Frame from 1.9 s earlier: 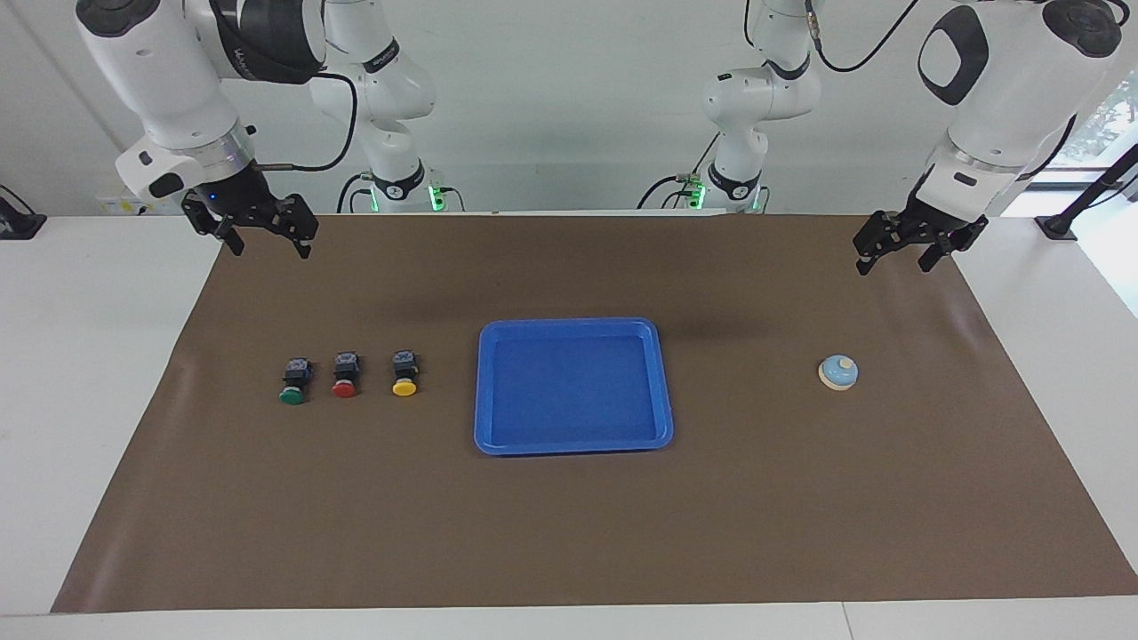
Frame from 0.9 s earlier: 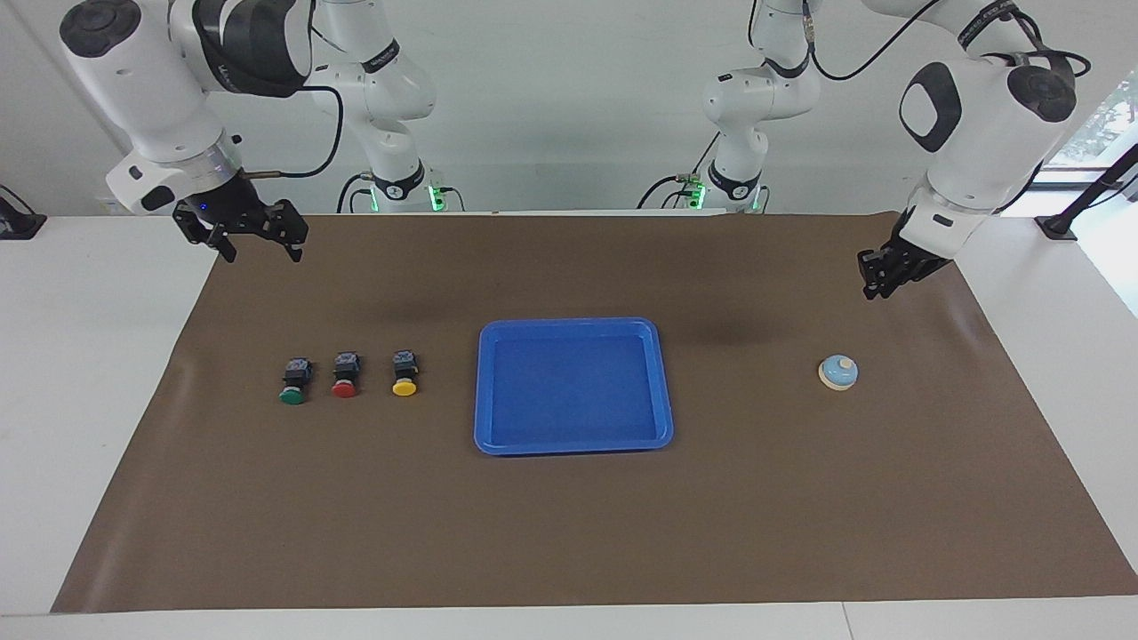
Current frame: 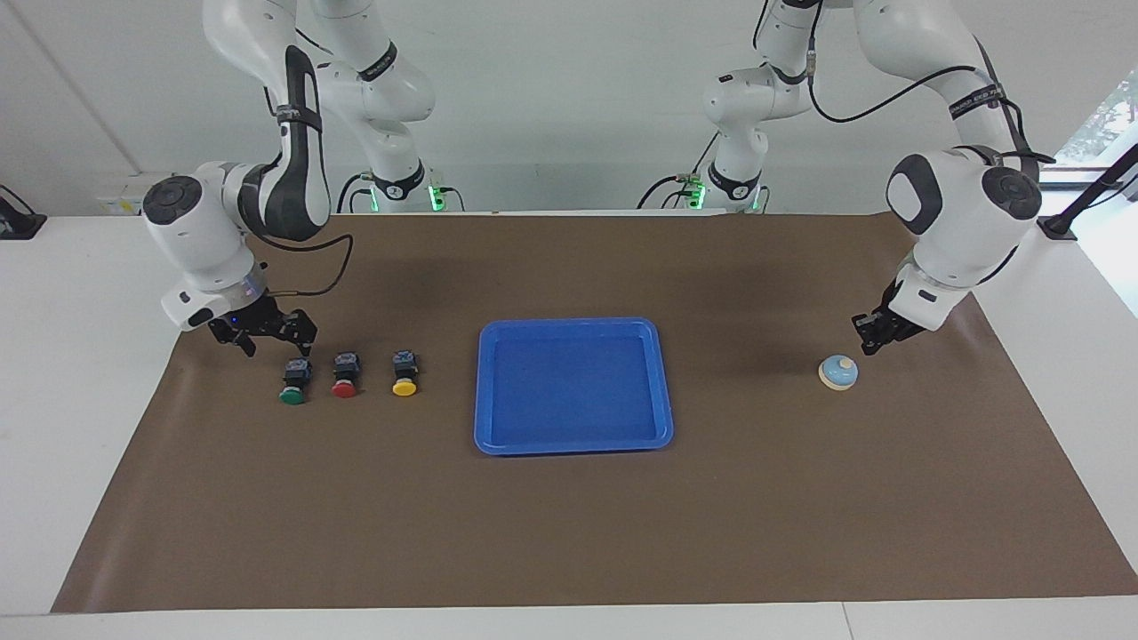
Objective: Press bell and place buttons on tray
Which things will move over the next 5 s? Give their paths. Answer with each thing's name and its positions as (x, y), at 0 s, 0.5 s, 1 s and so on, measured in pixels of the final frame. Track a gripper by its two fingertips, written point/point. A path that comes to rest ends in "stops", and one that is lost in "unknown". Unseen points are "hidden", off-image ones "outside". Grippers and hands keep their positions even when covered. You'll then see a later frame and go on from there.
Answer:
green push button: (295, 380) (295, 380) (295, 380) (295, 380) (295, 380) (295, 380) (296, 383) (324, 384) (486, 366) (508, 377) (506, 379)
robot's left gripper: (870, 350)/(871, 350) (860, 362)/(861, 362) (853, 364)/(853, 364) (851, 365)/(851, 365) (862, 344)/(863, 344) (859, 310)/(892, 308) (854, 290)/(908, 286) (843, 289)/(898, 287) (849, 284)/(904, 281) (845, 279)/(899, 276) (830, 273)/(884, 271)
robot's right gripper: (254, 352)/(305, 353) (256, 351)/(307, 351) (246, 337)/(301, 336) (247, 346)/(301, 345) (262, 367)/(312, 367) (270, 373)/(317, 372) (285, 376)/(306, 376) (337, 376)/(361, 376) (486, 356)/(508, 356) (497, 376)/(518, 377) (495, 369)/(525, 371)

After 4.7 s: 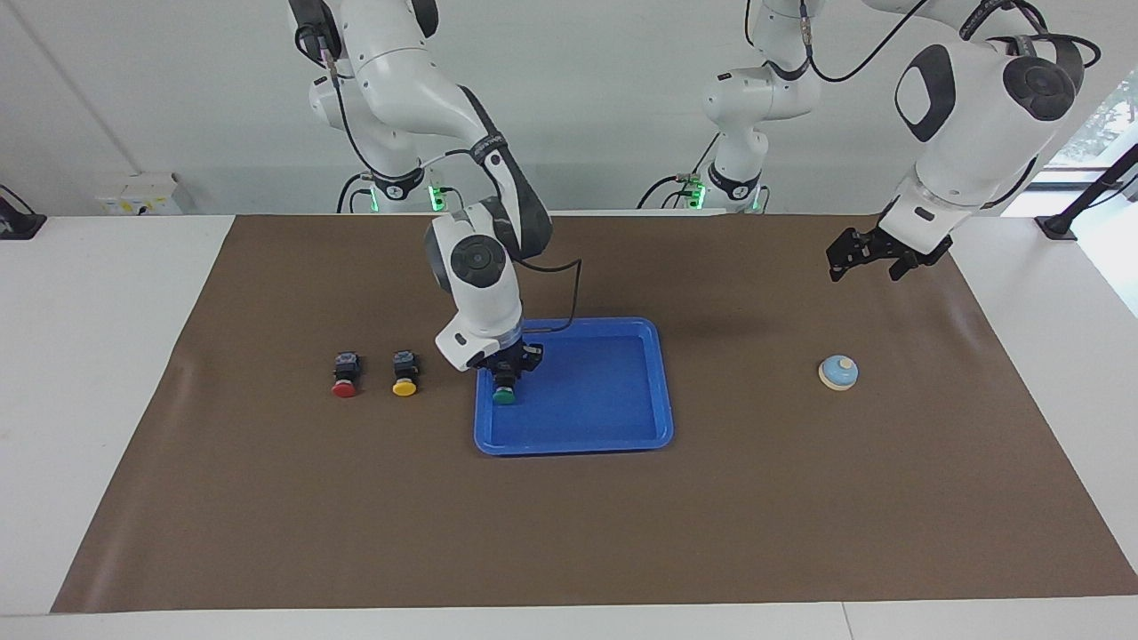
red push button: (345, 375) (345, 375) (345, 375) (345, 375) (345, 375) (344, 375) (387, 368) (479, 365) (538, 377) (548, 386) (553, 379)
robot's right gripper: (496, 374)/(516, 375) (490, 366)/(532, 368) (391, 366)/(444, 365) (324, 369)/(373, 367) (318, 366)/(365, 363) (335, 370)/(359, 368) (351, 367)/(373, 364) (476, 354)/(499, 352) (533, 382)/(555, 380) (541, 379)/(562, 378) (541, 373)/(562, 372)

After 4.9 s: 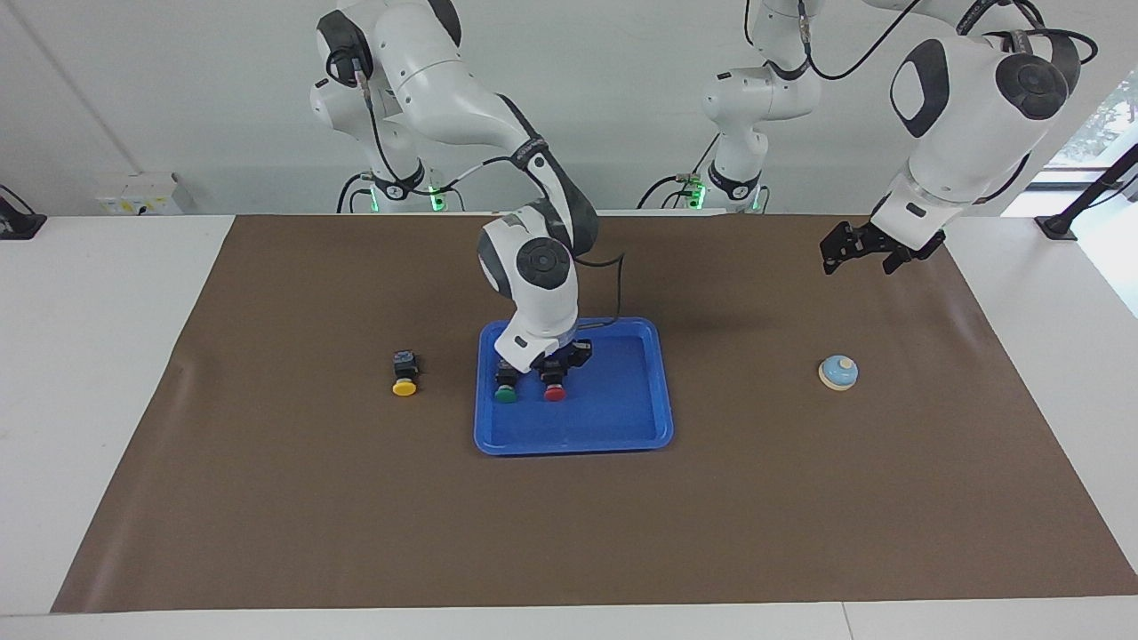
yellow push button: (405, 373) (405, 373) (405, 373) (405, 373) (405, 373) (407, 373) (410, 373) (503, 366) (572, 369) (596, 373) (595, 376)
robot's right gripper: (542, 373)/(562, 372) (526, 367)/(568, 367) (416, 368)/(470, 365) (363, 376)/(413, 364) (377, 373)/(424, 360) (397, 370)/(424, 364) (399, 369)/(420, 365) (497, 357)/(520, 354) (573, 366)/(594, 364) (584, 370)/(604, 369) (583, 371)/(608, 370)

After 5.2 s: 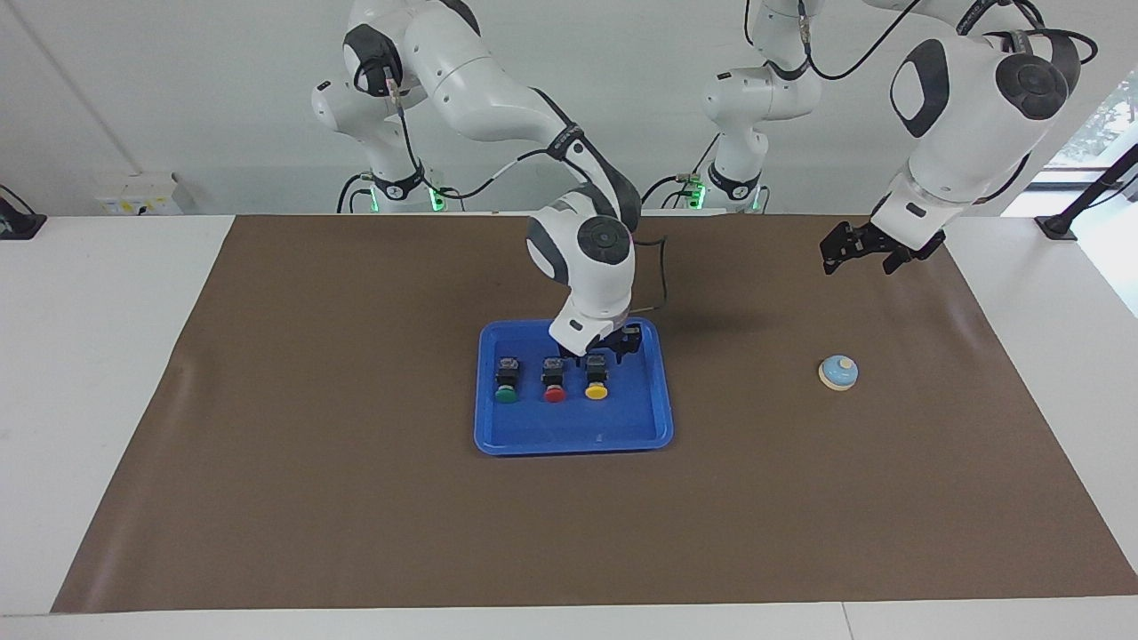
robot's left gripper: (832, 269)/(887, 268) (832, 269)/(887, 267) (832, 269)/(887, 267) (832, 269)/(887, 268) (832, 269)/(887, 268) (832, 269)/(887, 267) (832, 269)/(887, 267) (832, 269)/(887, 267) (825, 268)/(880, 266) (826, 299)/(866, 296) (858, 327)/(859, 327)
robot's right gripper: (578, 363)/(615, 361) (514, 349)/(570, 347) (357, 307)/(421, 305) (266, 275)/(332, 273) (240, 281)/(304, 282) (240, 273)/(303, 274) stops

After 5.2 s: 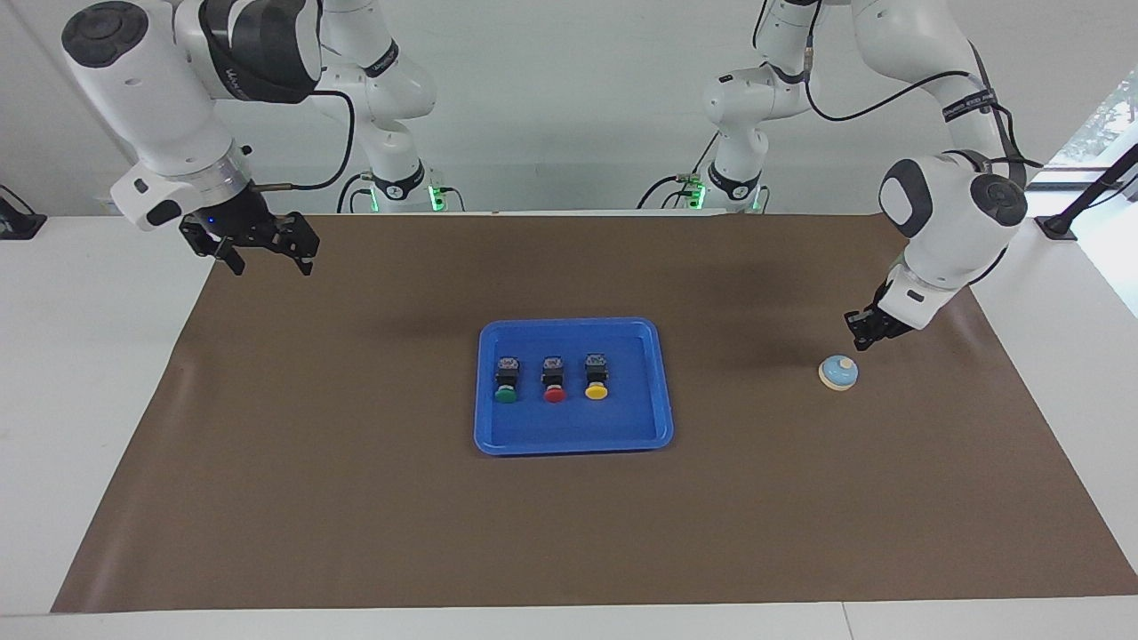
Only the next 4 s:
robot's left gripper: (862, 344)/(862, 344) (863, 361)/(863, 361) (848, 363)/(848, 363) (846, 362)/(851, 362) (843, 329)/(887, 326) (858, 272)/(911, 269) (858, 265)/(909, 258) (846, 264)/(899, 258) (847, 259)/(901, 254)

